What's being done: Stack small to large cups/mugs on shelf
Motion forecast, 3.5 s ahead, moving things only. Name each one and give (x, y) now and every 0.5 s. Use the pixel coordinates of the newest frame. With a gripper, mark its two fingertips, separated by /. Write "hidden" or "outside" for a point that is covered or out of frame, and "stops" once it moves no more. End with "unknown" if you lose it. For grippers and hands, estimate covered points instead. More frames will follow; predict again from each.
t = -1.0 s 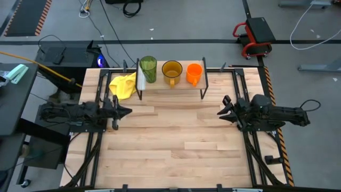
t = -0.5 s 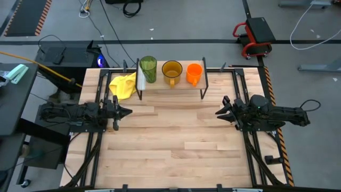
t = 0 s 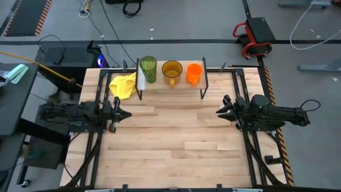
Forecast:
robot's right gripper: (217, 115)/(216, 112) (217, 116)/(215, 112) (214, 105)/(214, 102) stops

